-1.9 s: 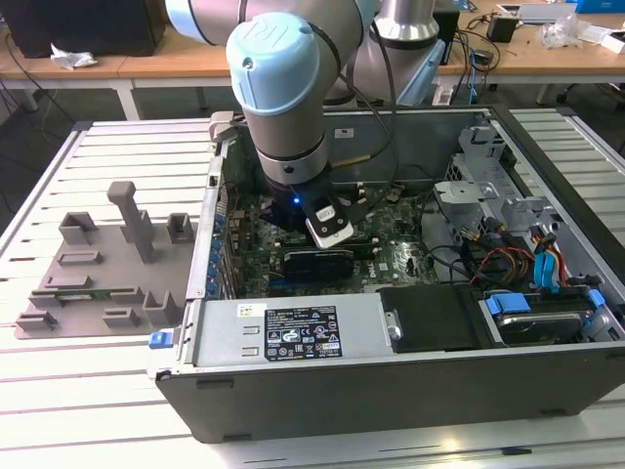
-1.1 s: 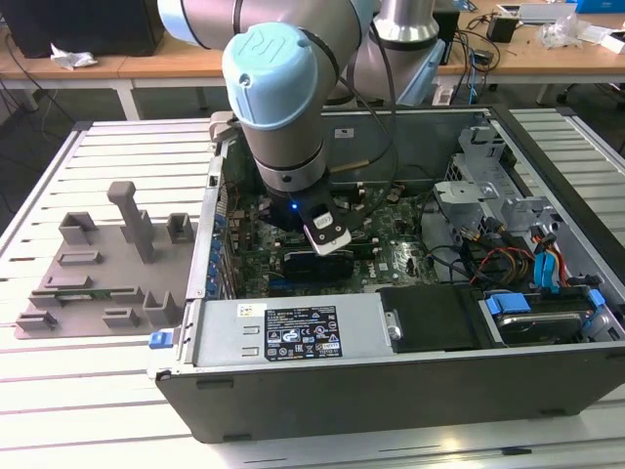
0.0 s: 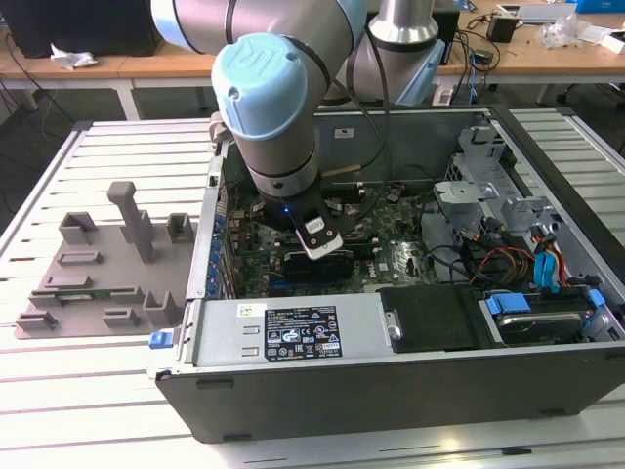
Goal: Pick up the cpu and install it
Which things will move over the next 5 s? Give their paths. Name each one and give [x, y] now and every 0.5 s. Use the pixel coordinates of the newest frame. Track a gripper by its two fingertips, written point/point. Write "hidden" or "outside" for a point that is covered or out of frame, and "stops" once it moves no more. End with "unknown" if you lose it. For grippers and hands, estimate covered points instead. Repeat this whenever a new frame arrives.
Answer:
gripper: [306, 237]/[306, 237] [307, 237]/[306, 237] [306, 237]/[306, 237] [306, 237]/[305, 237] [306, 237]/[306, 237] [306, 233]/[306, 233] [311, 233]/[311, 233] [323, 233]/[323, 233] [328, 229]/[328, 229] [331, 222]/[331, 222] [333, 219]/[333, 219]

